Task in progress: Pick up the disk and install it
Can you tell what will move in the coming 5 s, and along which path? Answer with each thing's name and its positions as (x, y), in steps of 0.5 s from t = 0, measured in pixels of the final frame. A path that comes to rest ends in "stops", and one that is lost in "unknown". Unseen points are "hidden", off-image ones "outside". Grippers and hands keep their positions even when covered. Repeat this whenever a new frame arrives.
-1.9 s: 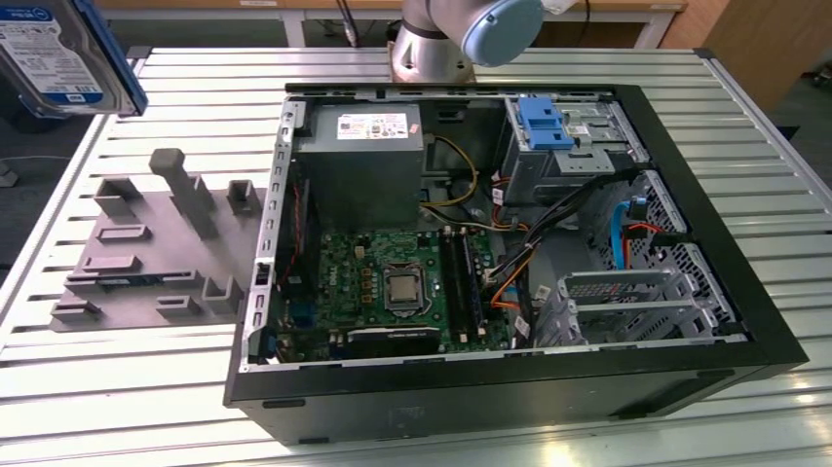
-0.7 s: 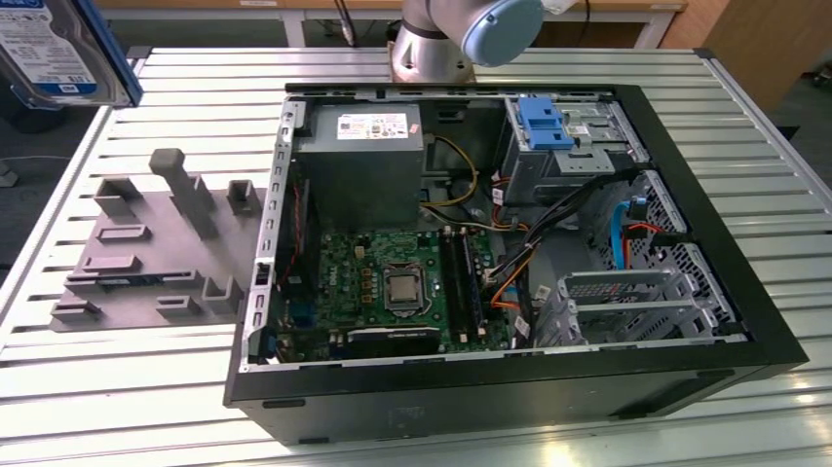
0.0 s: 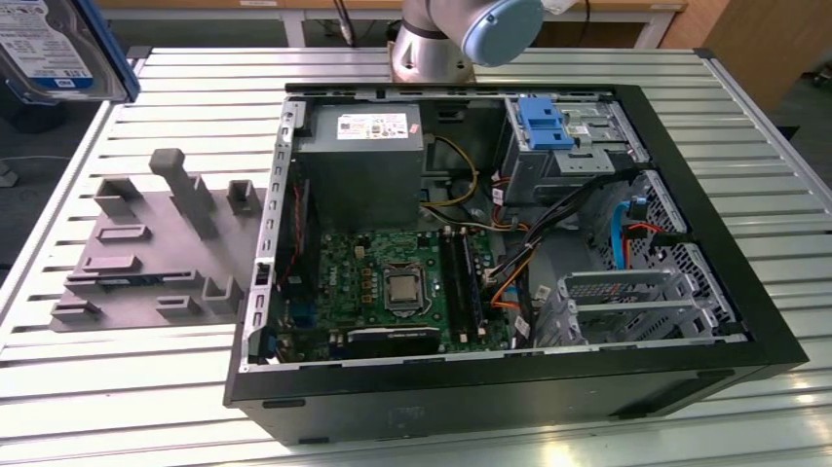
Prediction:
hard disk in blue caddy: (58, 47) (58, 45) (57, 43) (55, 42) (55, 40) (54, 38) (53, 37) stops

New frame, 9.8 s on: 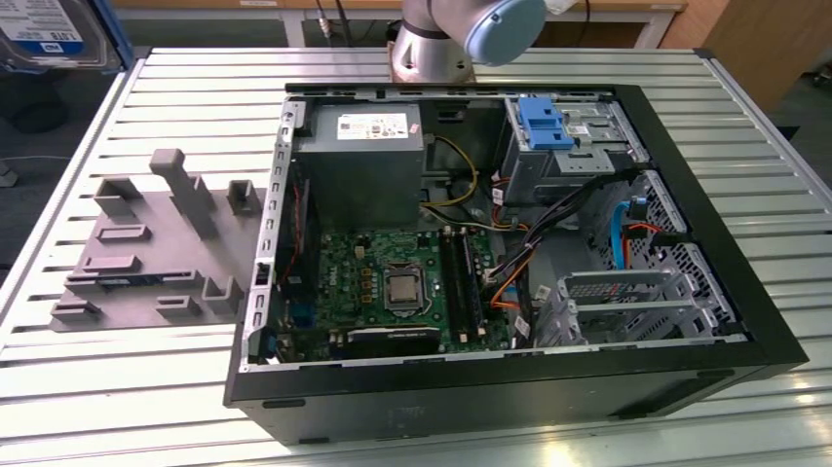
hard disk in blue caddy: (58, 34) (58, 35) (59, 35) (61, 35) (64, 35) (66, 35) (69, 35) (72, 35) (75, 35) stops

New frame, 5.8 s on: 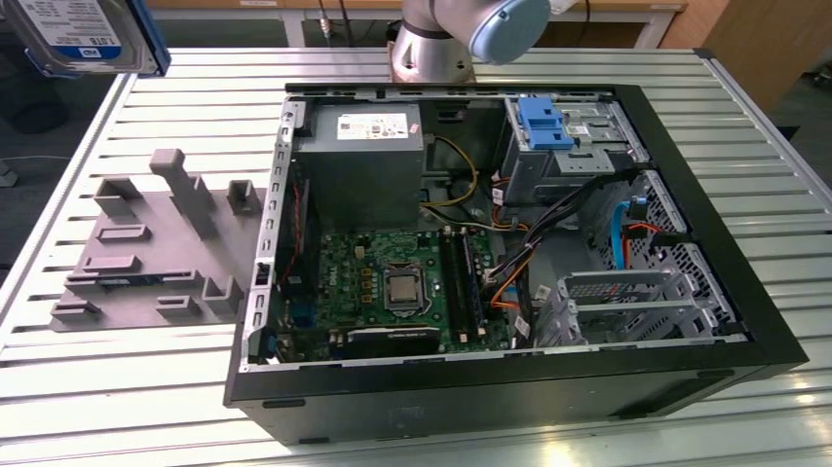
hard disk in blue caddy: (86, 35) (90, 35) (94, 35) (98, 35) (102, 35) (101, 36) (100, 38) (100, 38) (104, 39) (109, 39) (114, 39)

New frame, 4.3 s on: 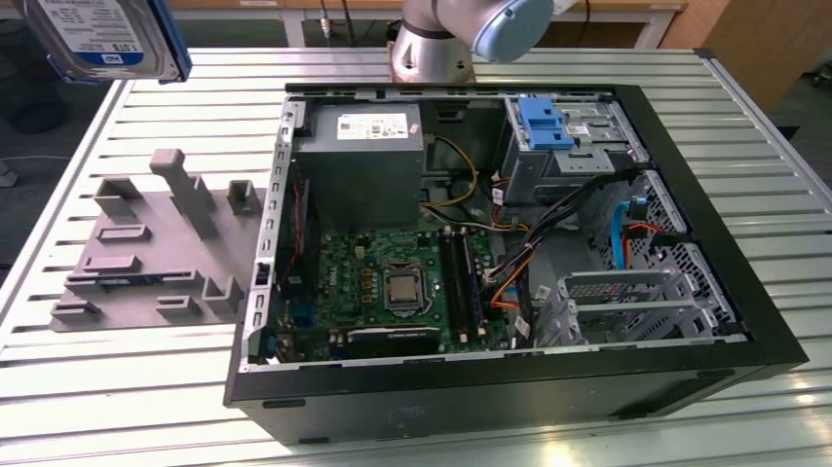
hard disk in blue caddy: (107, 39) (112, 39) (117, 39) (122, 39) (128, 39) (134, 39) (140, 39) (145, 39) stops

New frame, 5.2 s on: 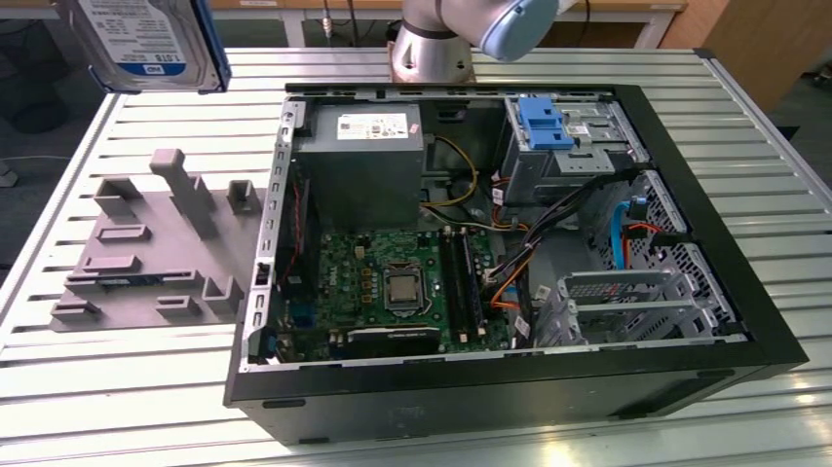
hard disk in blue caddy: (148, 43) (154, 43) (163, 43) (176, 43) (189, 43) stops

